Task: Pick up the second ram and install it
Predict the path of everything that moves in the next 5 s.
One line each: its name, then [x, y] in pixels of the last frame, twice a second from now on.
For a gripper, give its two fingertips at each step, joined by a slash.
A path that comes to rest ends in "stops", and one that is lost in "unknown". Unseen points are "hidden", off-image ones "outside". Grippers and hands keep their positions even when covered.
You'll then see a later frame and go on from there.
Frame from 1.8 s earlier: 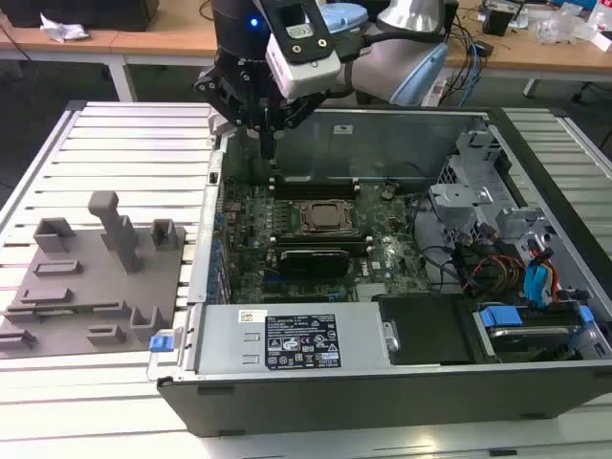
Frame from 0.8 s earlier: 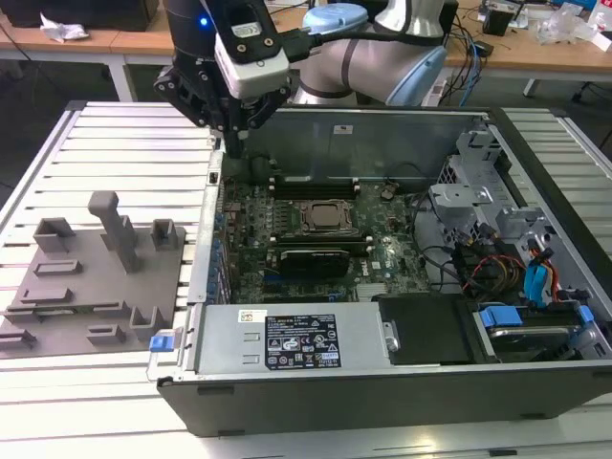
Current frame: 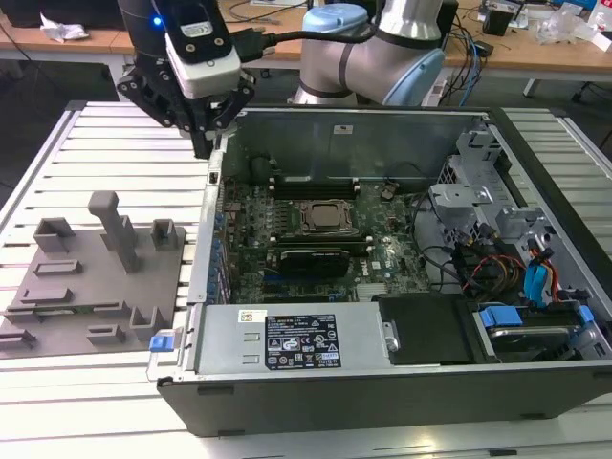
gripper: [194, 160]/[193, 160] [175, 161]/[175, 161] [163, 161]/[162, 161] [149, 161]/[149, 161] [138, 162]/[137, 162] [127, 162]/[126, 162] [113, 163]/[112, 163] [101, 164]/[101, 163] [89, 164]/[89, 164] [73, 165]/[72, 165] [58, 165]/[57, 165]

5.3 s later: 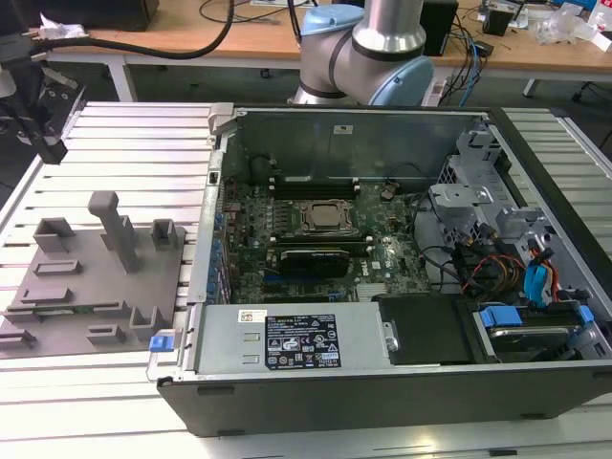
gripper: [47, 166]/[46, 166] [29, 167]/[29, 167] [27, 167]/[27, 167] [24, 172]/[24, 172] [18, 180]/[18, 180] [11, 190]/[10, 190] [2, 199]/[1, 199] outside outside outside outside

